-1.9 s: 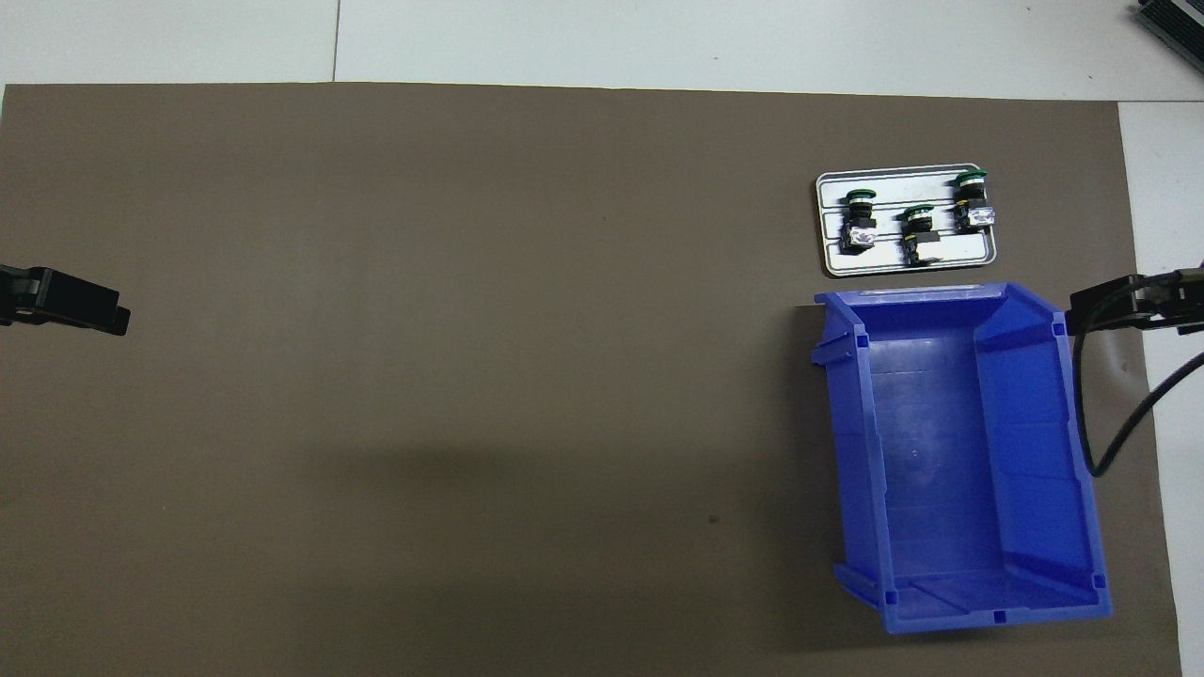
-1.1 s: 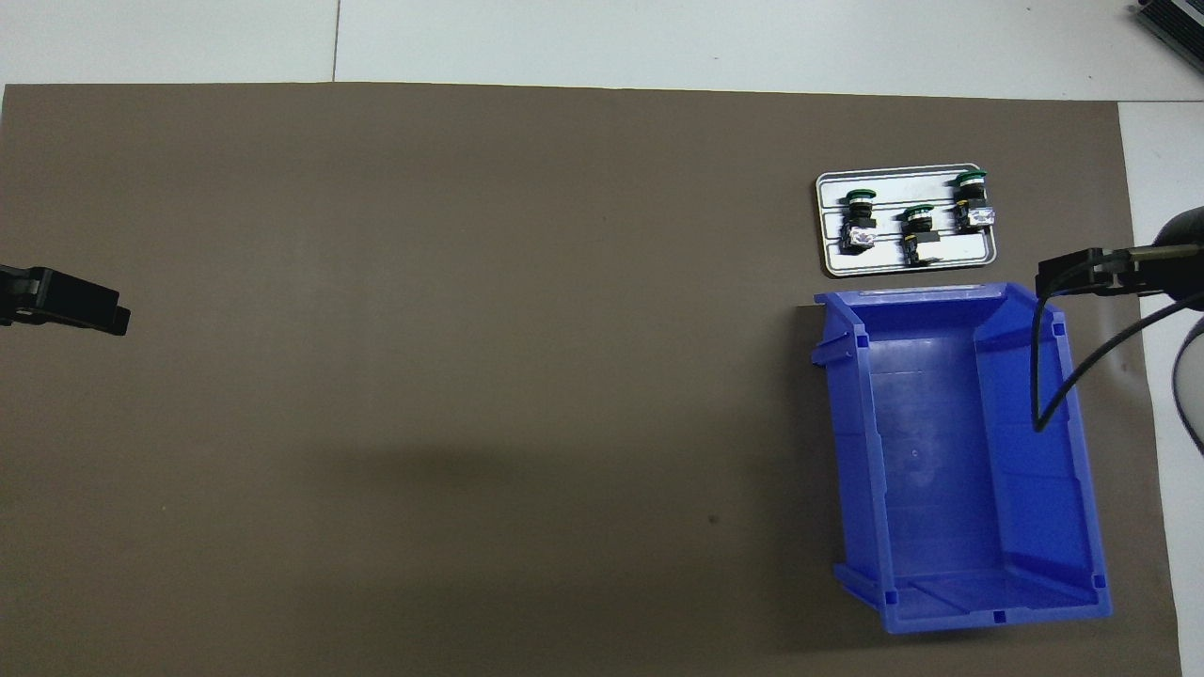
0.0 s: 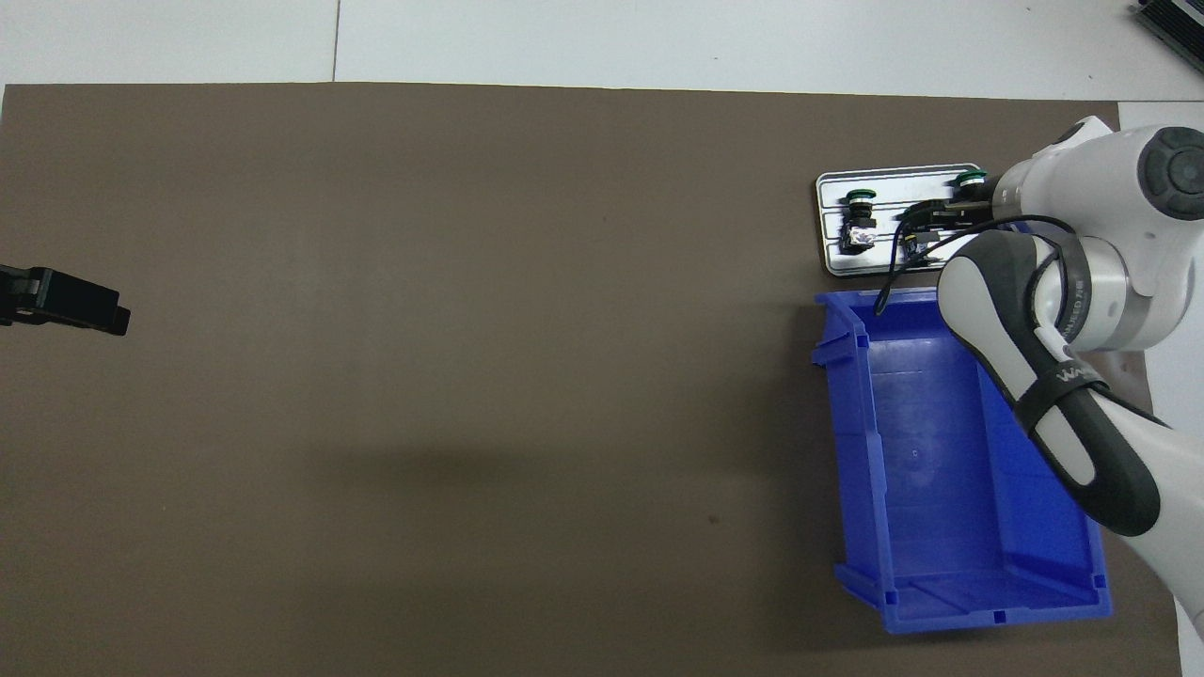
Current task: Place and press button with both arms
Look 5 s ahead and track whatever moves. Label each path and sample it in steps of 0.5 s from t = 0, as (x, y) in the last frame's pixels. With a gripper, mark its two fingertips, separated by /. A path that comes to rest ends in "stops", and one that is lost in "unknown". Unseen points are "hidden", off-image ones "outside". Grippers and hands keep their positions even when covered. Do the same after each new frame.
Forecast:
green-capped push button: (920, 235) (920, 235) (920, 235) (921, 232) (939, 199) (924, 189) (831, 193) hidden hidden hidden hidden
robot's right gripper: (975, 222)/(916, 221) (959, 232)/(905, 234) (947, 243)/(903, 247) (937, 245)/(910, 248) (951, 218)/(922, 220) (950, 205)/(918, 205) (859, 223)/(827, 215) (734, 265)/(706, 248) (639, 322)/(619, 297) (579, 358)/(568, 331) (568, 366)/(562, 338)

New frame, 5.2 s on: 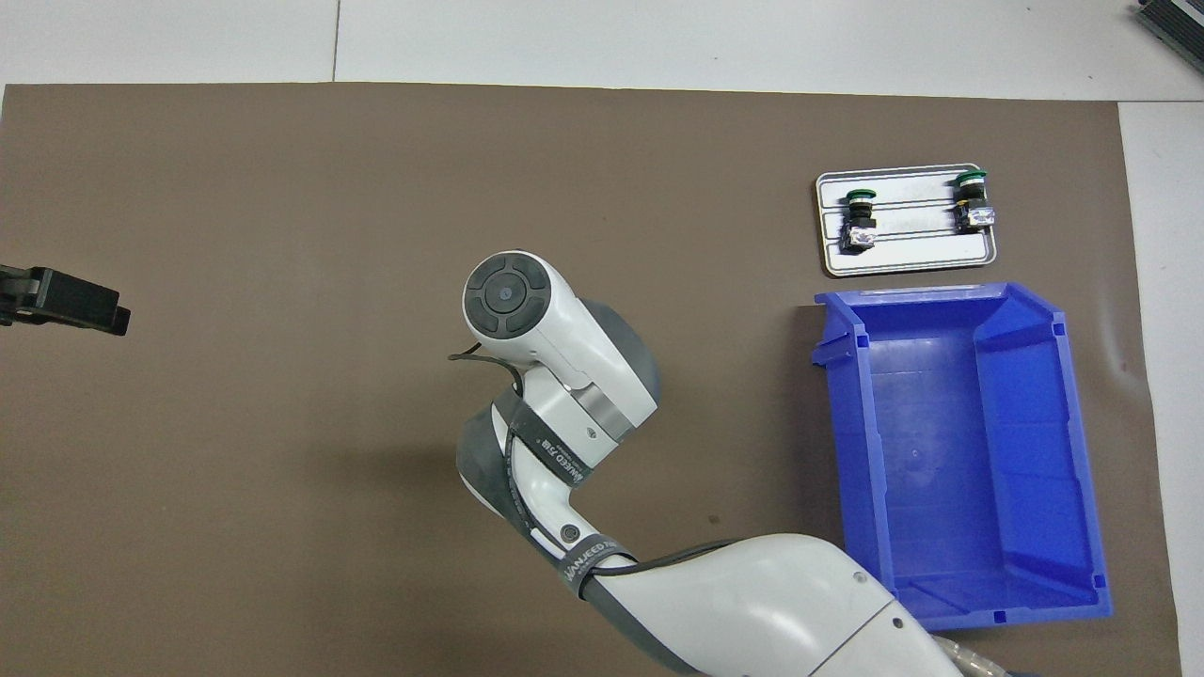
robot's left gripper: (112, 320)/(2, 311) (112, 320)/(2, 311) (112, 319)/(3, 310) (203, 321)/(116, 274) (341, 329)/(283, 254) (490, 346)/(454, 275) (560, 352)/(530, 287) (602, 375)/(578, 315) (610, 379)/(587, 324) (610, 387)/(589, 337) (608, 369)/(600, 348)
robot's right gripper: (572, 368)/(566, 340) (582, 380)/(576, 343) (607, 365)/(598, 304) (745, 323)/(714, 254) (973, 310)/(898, 251) (1094, 325)/(1006, 299) (1095, 283)/(1016, 282) (1131, 254)/(1048, 271) (1129, 300)/(1042, 314) (1137, 316)/(1048, 329) (1186, 293)/(1087, 308)

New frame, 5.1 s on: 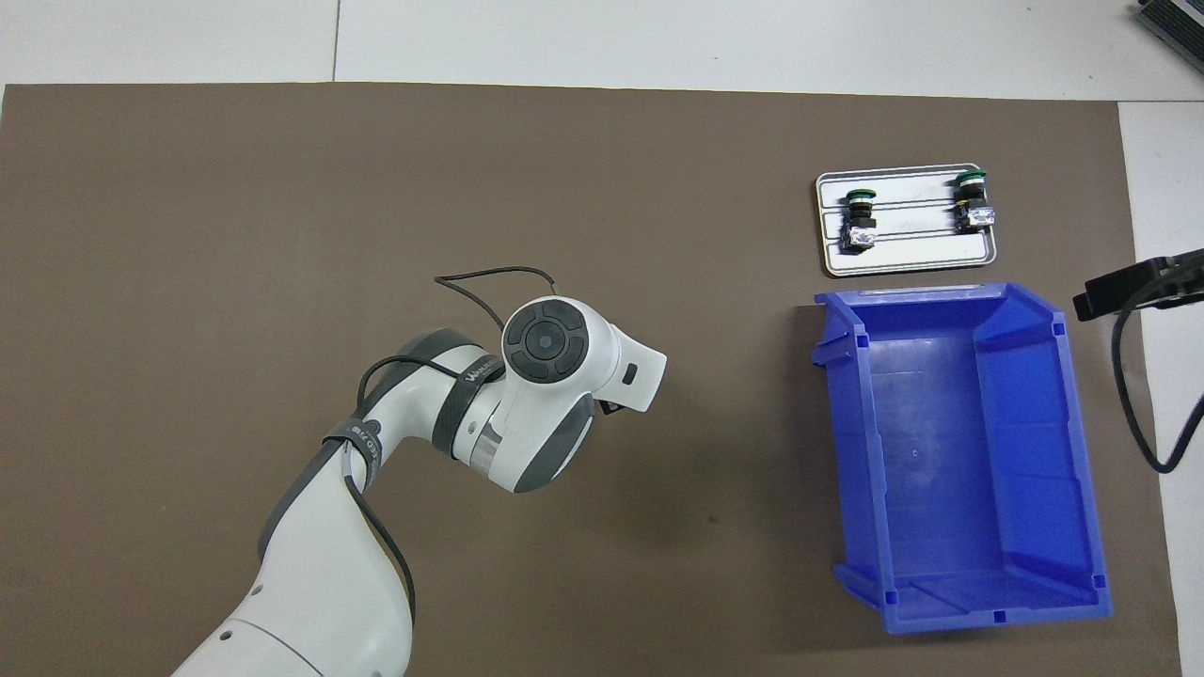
green-capped push button: hidden hidden (442, 318) (391, 315) (347, 313) (417, 332) (452, 345) (480, 358) (499, 371) (504, 386) (509, 400)
robot's left gripper: (609, 367)/(600, 346) (585, 330)/(574, 309) (463, 311)/(452, 288) (372, 317)/(363, 295) (364, 322)/(354, 301) (429, 335)/(417, 315) (487, 347)/(473, 327) (509, 363)/(496, 343) (510, 375)/(498, 355) (512, 390)/(488, 352) (521, 406)/(496, 365)
robot's right gripper: (1190, 294)/(1090, 308) (1161, 303)/(1055, 306) (1143, 289)/(1040, 291) stops

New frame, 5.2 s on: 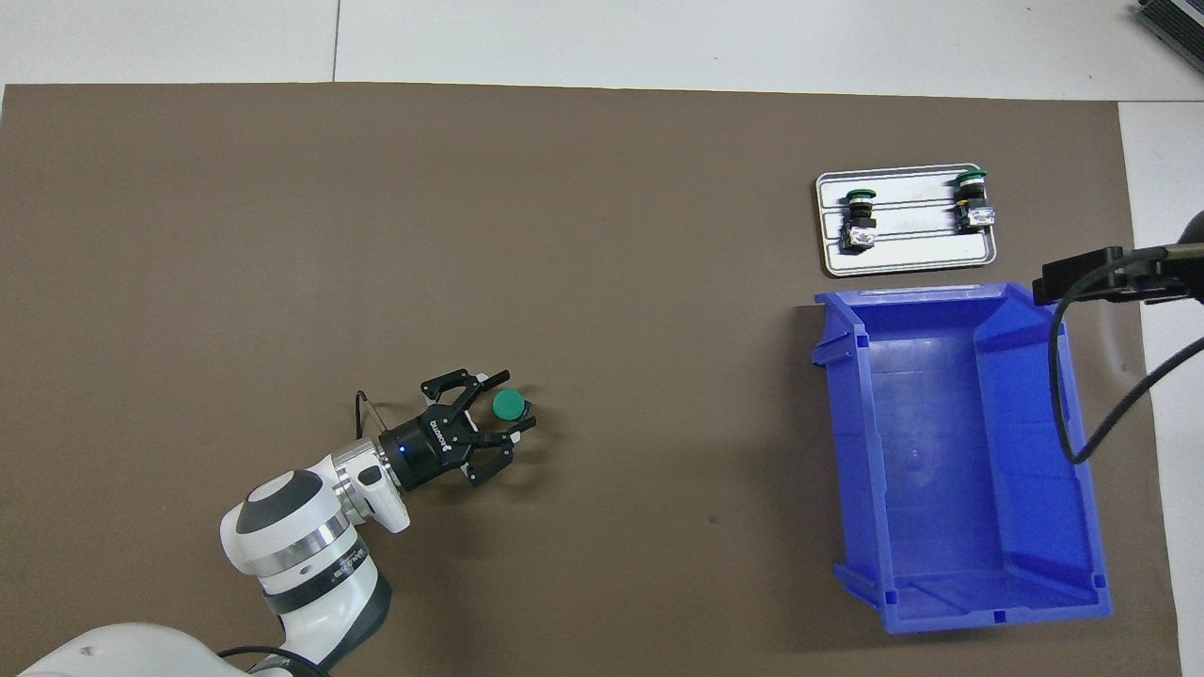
robot's left gripper: (532, 415)/(507, 373) (530, 418)/(503, 371) (506, 420)/(482, 371) (478, 418)/(456, 370) (448, 414)/(427, 370) (403, 374)/(367, 342) (392, 341)/(361, 331) (443, 364)/(443, 364) (488, 379)/(488, 379) (501, 392)/(500, 392) (501, 393)/(500, 392)
robot's right gripper: (1146, 291)/(1042, 293) (1146, 291)/(1042, 293) (1146, 291)/(1042, 293) (1146, 291)/(1042, 293) (1146, 291)/(1042, 293) (1161, 292)/(1057, 291) (1161, 291)/(1057, 291) (1143, 294)/(1042, 288) (978, 288)/(881, 277) (932, 289)/(838, 275) (876, 299)/(788, 284)

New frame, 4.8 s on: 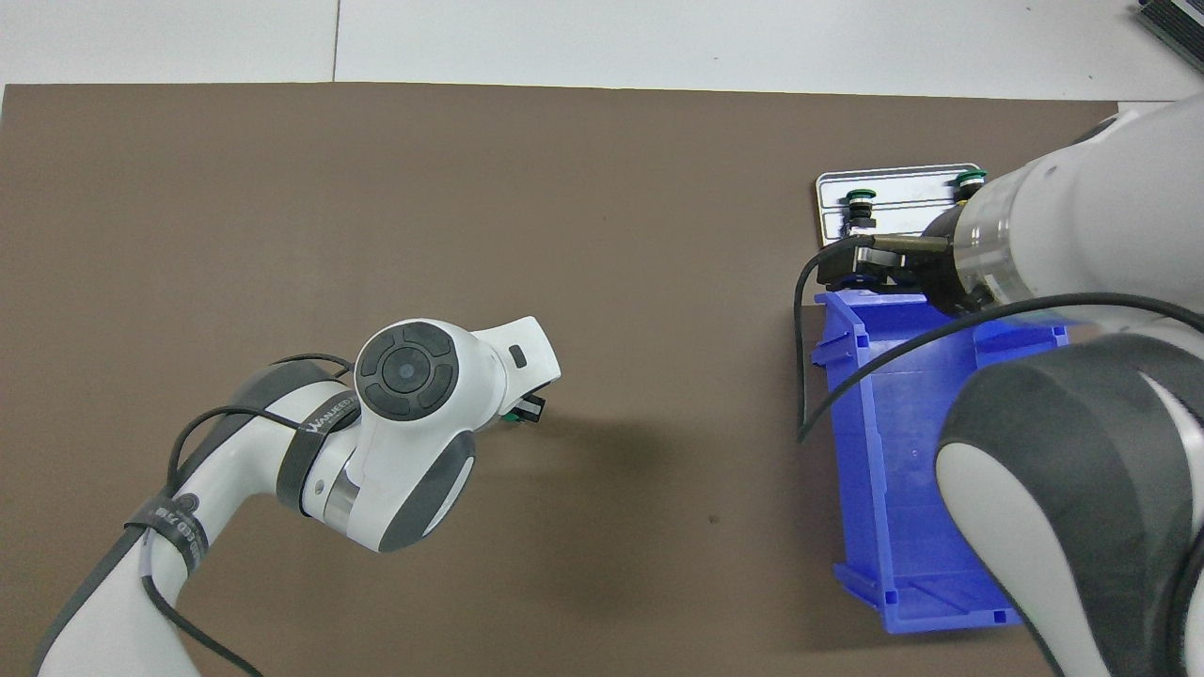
robot's left gripper: (501, 392)/(501, 392) (496, 392)/(496, 391) (421, 368)/(375, 354) (236, 342)/(146, 329) (132, 295)/(26, 278) (129, 301)/(23, 285) (135, 323)/(31, 307) (136, 310)/(32, 294) stops
robot's right gripper: (927, 292)/(835, 279) (781, 307)/(699, 290) (674, 310)/(603, 289) (592, 348)/(530, 324) (568, 348)/(511, 326) (555, 356)/(497, 337) (550, 371)/(492, 354) (554, 390)/(499, 373) (551, 398)/(499, 379) (549, 403)/(500, 383) (540, 406)/(493, 385)

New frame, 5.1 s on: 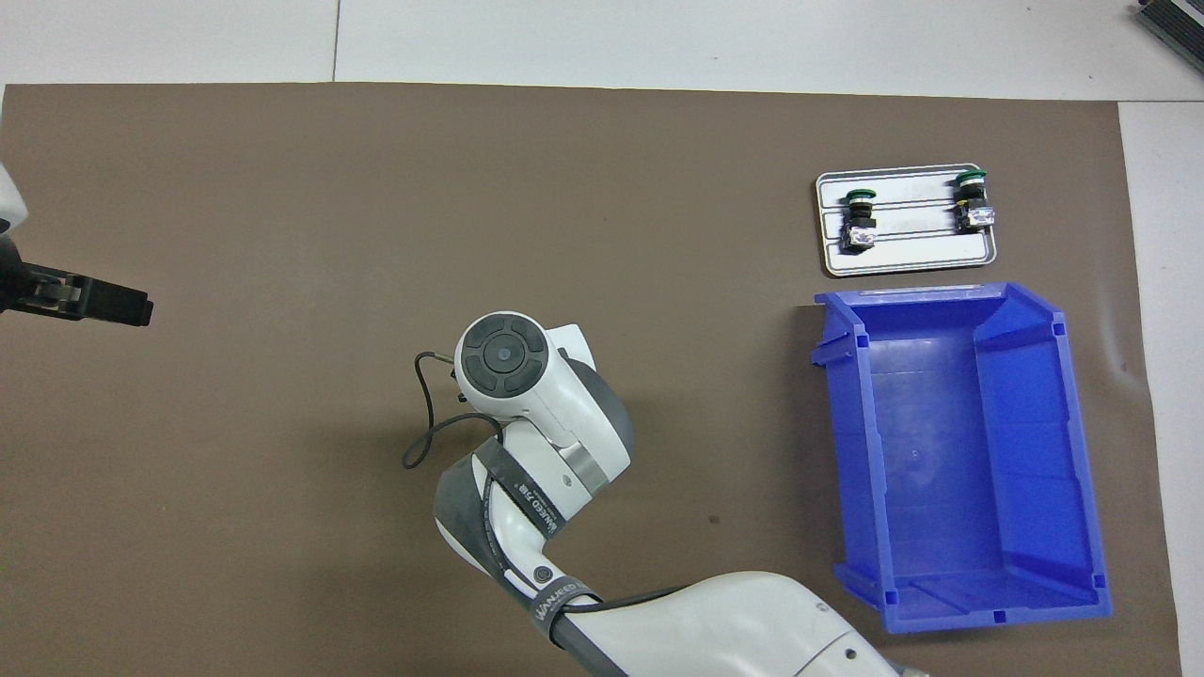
robot's right gripper: (539, 407)/(492, 386) (543, 413)/(498, 393) (536, 419)/(495, 401) (534, 422)/(497, 406) (530, 422)/(501, 409) (531, 420)/(503, 406) (582, 361)/(553, 346) (780, 287)/(744, 272) (947, 285)/(909, 271) (958, 329)/(923, 318) (920, 365)/(889, 354)

